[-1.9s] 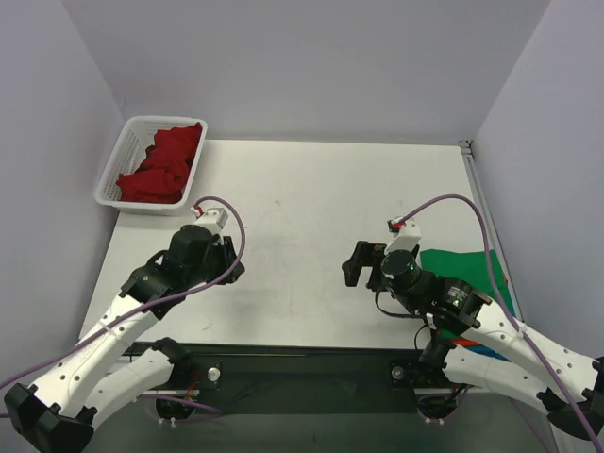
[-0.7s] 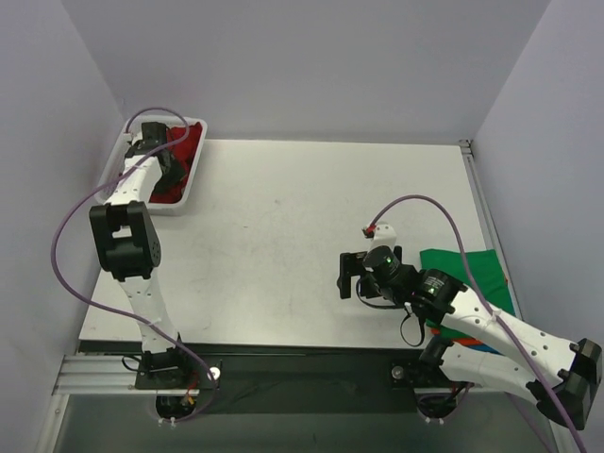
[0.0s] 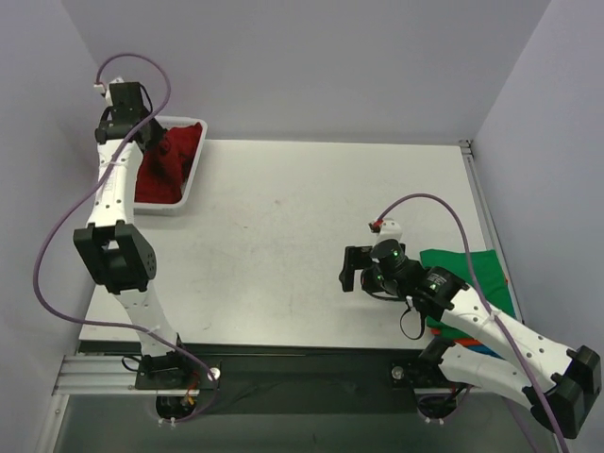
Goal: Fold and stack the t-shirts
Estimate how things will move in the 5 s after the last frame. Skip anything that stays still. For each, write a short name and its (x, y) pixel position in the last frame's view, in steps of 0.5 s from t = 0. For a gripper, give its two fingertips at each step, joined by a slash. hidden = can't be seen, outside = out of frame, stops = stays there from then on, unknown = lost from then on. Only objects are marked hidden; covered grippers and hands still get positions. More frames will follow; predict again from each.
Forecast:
red t-shirt: (165, 162) (190, 150) (257, 187) (306, 212) (283, 215) (265, 218) (264, 222) (262, 228) (231, 227) (205, 200) (306, 235)
robot's left gripper: (158, 138)/(158, 138) (185, 69)/(185, 69) (272, 100)/(272, 100) (293, 135)/(294, 135) (271, 134)/(271, 134) (263, 137)/(263, 137) (257, 142)/(257, 142) (248, 152)/(249, 152) (173, 140)/(173, 140) (183, 57)/(183, 57) (328, 146)/(347, 145)
robot's right gripper: (341, 278)/(373, 273) (340, 265)/(371, 260) (342, 258)/(374, 255) (350, 254)/(383, 252) (334, 244)/(364, 240) (300, 249)/(327, 236) (286, 254)/(313, 236) (290, 241)/(304, 234) (271, 250)/(271, 250) (289, 202)/(290, 202) (370, 237)/(370, 237)

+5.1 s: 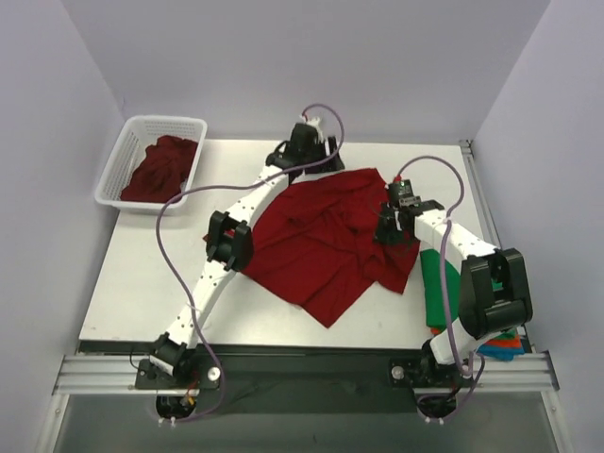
red t-shirt: (321, 241) (322, 243) (322, 244) (317, 241) (310, 232) (310, 232) (310, 232) (310, 232) (309, 233) (300, 235) (294, 237)
robot's left gripper: (326, 165)/(346, 163) (274, 192)/(289, 187) (245, 240)/(256, 235) (247, 192)/(263, 186) (256, 170)/(281, 166) (242, 253)/(258, 250) (250, 294)/(270, 290) (260, 301)/(268, 299) (242, 280)/(242, 280) (189, 262)/(189, 262) (187, 262)/(187, 262)
robot's right gripper: (374, 241)/(374, 241) (387, 241)/(387, 241) (390, 246)/(391, 246) (386, 248)/(387, 248) (373, 261)/(379, 264) (367, 268)/(389, 277) (367, 266)/(389, 275) (368, 267)/(390, 277) (367, 267)/(390, 278) (373, 273)/(395, 284) (383, 287)/(397, 295)

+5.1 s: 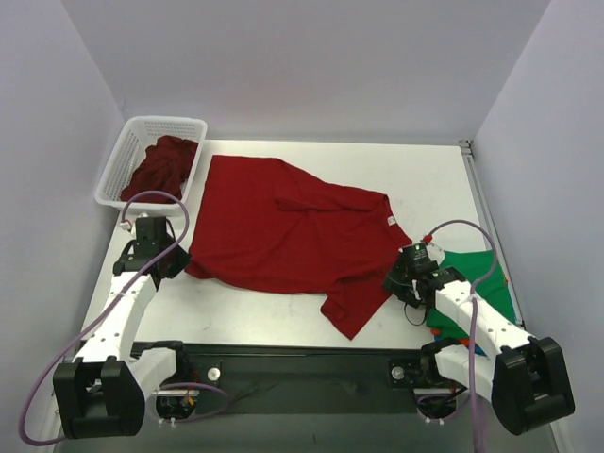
red t-shirt: (294, 237) (294, 237) (298, 229) (295, 258) (302, 221) (319, 179) (329, 188) (330, 206) (318, 210) stops
robot's left gripper: (188, 261)/(188, 261) (191, 260)/(191, 260) (174, 225)/(174, 225) (115, 161)/(115, 161) (169, 88)/(169, 88) (166, 47)/(166, 47) (203, 166)/(203, 166) (214, 239)/(215, 238) (198, 246)/(199, 245) (197, 248)/(198, 247) (199, 255)/(199, 255)
robot's right gripper: (385, 289)/(398, 296) (388, 285)/(388, 285) (404, 248)/(404, 248) (470, 221)/(470, 221) (440, 136)/(440, 136) (448, 85)/(448, 85) (419, 205)/(419, 205) (402, 235)/(418, 248) (378, 278)/(397, 287) (387, 297)/(405, 308) (396, 307)/(396, 307)

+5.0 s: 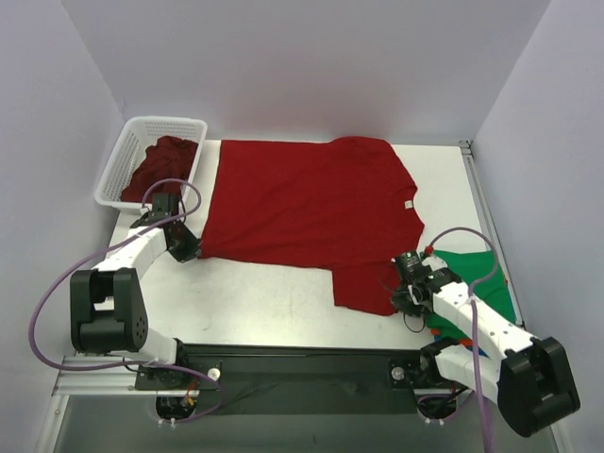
red t-shirt: (316, 211) (321, 223) (323, 227) (324, 227) (324, 227) (324, 227) (323, 227) (318, 227) (313, 221) (313, 211) (313, 206)
robot's left gripper: (199, 255)/(199, 255) (194, 273)/(198, 269) (192, 278)/(207, 266) (198, 289)/(208, 280) (201, 287)/(211, 279) (203, 285)/(212, 277) (206, 284)/(208, 282) (193, 276)/(193, 276) (204, 244)/(204, 244) (207, 226)/(207, 226) (206, 216)/(206, 216)
robot's right gripper: (396, 307)/(396, 307) (408, 306)/(408, 306) (412, 306)/(413, 306) (410, 297)/(410, 297) (408, 292)/(408, 292) (408, 292)/(408, 292) (408, 288)/(408, 288) (415, 287)/(415, 287) (400, 241)/(400, 241) (388, 202)/(388, 202) (400, 194)/(401, 194)

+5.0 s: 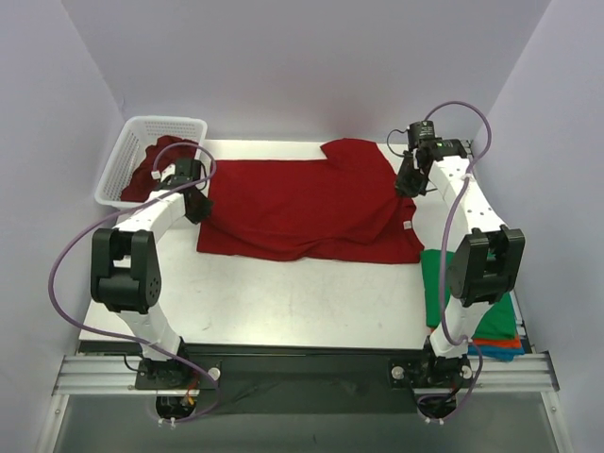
red t-shirt: (313, 206) (313, 205) (313, 205) (313, 206) (313, 206) (313, 206) (313, 206) (313, 206) (311, 210) (306, 227) (302, 244)
robot's left gripper: (206, 216)/(206, 216) (207, 210)/(207, 210) (210, 209)/(213, 206) (203, 217)/(218, 203) (201, 264)/(214, 250) (200, 257)/(213, 243) (200, 254)/(210, 242) (202, 249)/(207, 243) (197, 240)/(197, 240) (182, 270)/(182, 270) (171, 287)/(185, 268)
robot's right gripper: (400, 195)/(400, 195) (408, 194)/(408, 194) (400, 189)/(401, 190) (388, 206)/(404, 214) (392, 260)/(407, 271) (407, 261)/(423, 276) (408, 261)/(421, 273) (411, 258)/(416, 263) (418, 254)/(418, 254) (421, 278)/(421, 278) (406, 283)/(420, 295)

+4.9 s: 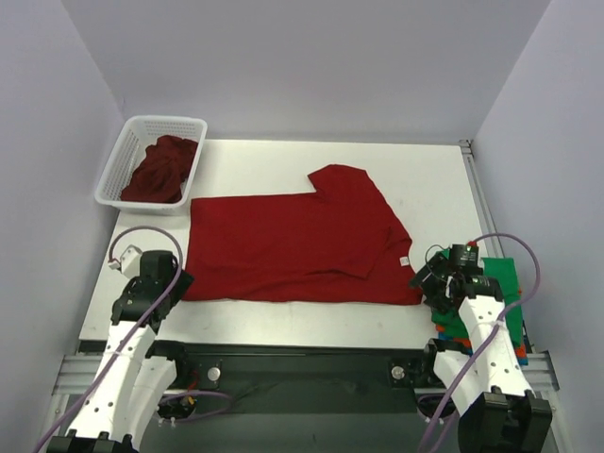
robot's left gripper: (173, 295)/(187, 277) (185, 275)/(197, 262) (190, 264)/(200, 251) (190, 261)/(200, 248) (190, 260)/(200, 247) (191, 260)/(201, 248) (190, 258)/(200, 247) (194, 260)/(197, 256) (193, 254)/(193, 253) (184, 261)/(184, 261) (184, 259)/(184, 259)
robot's right gripper: (409, 286)/(422, 299) (378, 266)/(392, 274) (356, 269)/(371, 275) (355, 270)/(367, 276) (357, 266)/(357, 266) (342, 235)/(342, 235) (339, 230)/(339, 230) (339, 230)/(339, 230) (343, 228)/(343, 228) (349, 227)/(349, 227) (352, 227)/(352, 227)

